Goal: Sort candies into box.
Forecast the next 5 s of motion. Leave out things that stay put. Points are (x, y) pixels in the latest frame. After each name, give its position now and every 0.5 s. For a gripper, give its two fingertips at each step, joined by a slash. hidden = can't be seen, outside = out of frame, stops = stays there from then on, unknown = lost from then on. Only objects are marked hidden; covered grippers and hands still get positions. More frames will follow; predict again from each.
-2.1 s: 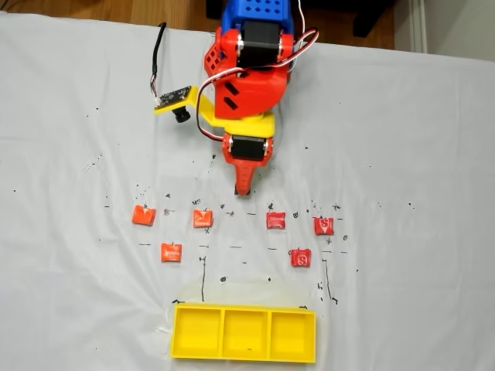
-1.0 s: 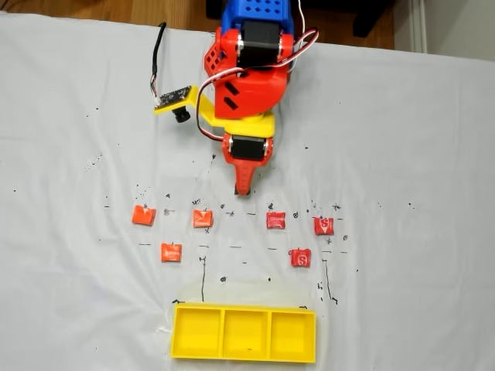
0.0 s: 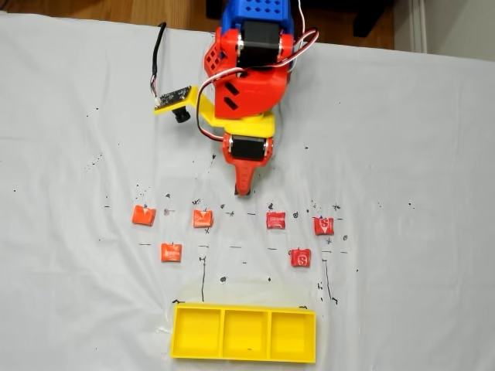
gripper: (263, 188)/(263, 188) (265, 188)/(265, 188) (259, 189)/(259, 189) (275, 170)/(275, 170) (321, 177)/(321, 177) (370, 208)/(370, 208) (372, 234)/(339, 239) (369, 234)/(321, 243) (369, 237)/(321, 248) (362, 240)/(313, 252) (364, 244)/(351, 248)

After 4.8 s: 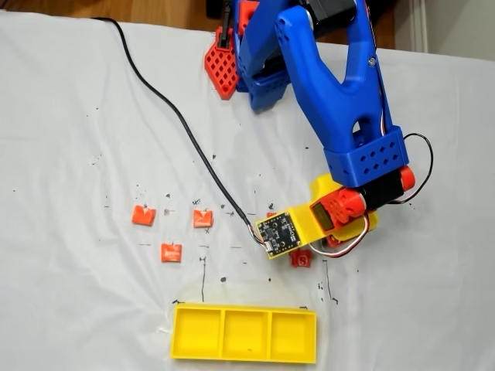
gripper: (365, 245)/(332, 255) (359, 253)/(344, 256) (334, 317)/(316, 318) (331, 364)/(312, 364) (330, 357)/(313, 357) (328, 353)/(311, 353) (326, 347)/(268, 348) (324, 338)/(312, 338) (327, 292)/(327, 292) (334, 274)/(300, 277) (334, 269)/(282, 276)

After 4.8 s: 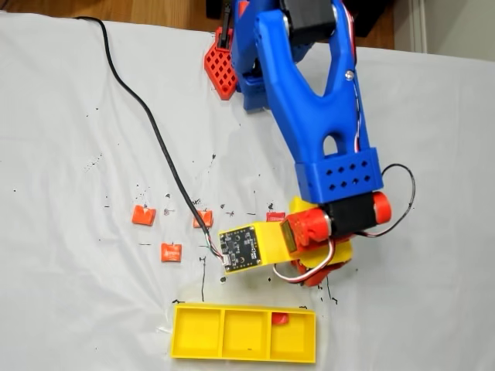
red wrapped candy with white logo: (301, 258) hidden hidden hidden hidden hidden hidden hidden hidden (234, 317) (234, 317)
gripper: (334, 269)/(285, 276) (333, 274)/(281, 281) (336, 283)/(287, 291) (338, 279)/(325, 282) (321, 300)/(305, 301) (289, 355)/(273, 355) (278, 360)/(263, 361) (274, 352)/(259, 354) (274, 349)/(203, 356) (274, 342)/(270, 343) (274, 267)/(274, 267)

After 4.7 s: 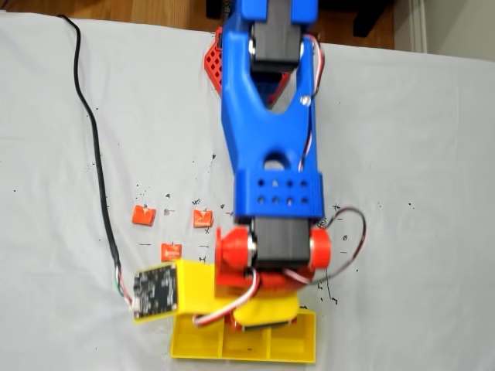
gripper: (275, 328)/(274, 328) (273, 234)/(273, 234) (283, 218)/(238, 228) (299, 229)/(252, 241) (305, 233)/(257, 246) (305, 241)/(258, 253) (305, 244)/(292, 247) (300, 245)/(287, 248) (247, 286)/(230, 286) (227, 336)/(210, 335) (221, 344)/(205, 343)

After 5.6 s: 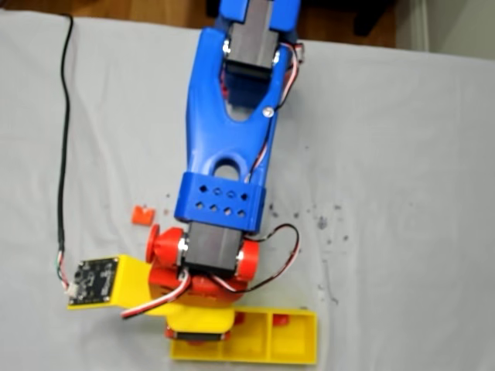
gripper: (221, 346)/(206, 345) (221, 347)/(156, 344) (221, 342)/(211, 342) (206, 279)/(206, 279) (211, 230)/(188, 231) (210, 235)/(156, 240) (203, 235)/(151, 241) (210, 236)/(160, 244) (212, 239)/(172, 246) (219, 247)/(205, 249) (256, 282)/(238, 282)

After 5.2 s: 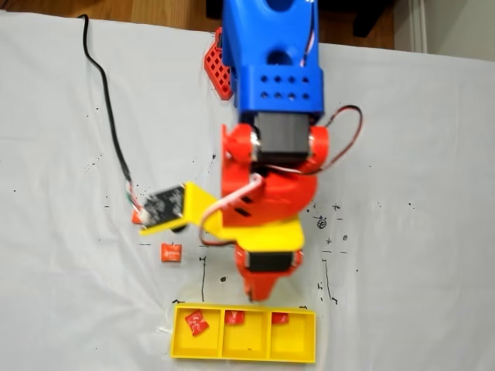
gripper: (281, 296)/(263, 296) (314, 332)/(297, 333) (320, 350)/(303, 351) (325, 352)/(277, 355) (325, 352)/(277, 354) (308, 324)/(308, 324) (228, 277)/(228, 277) (196, 267)/(196, 267) (183, 276)/(151, 279) (181, 273)/(126, 283) (181, 275)/(129, 285)

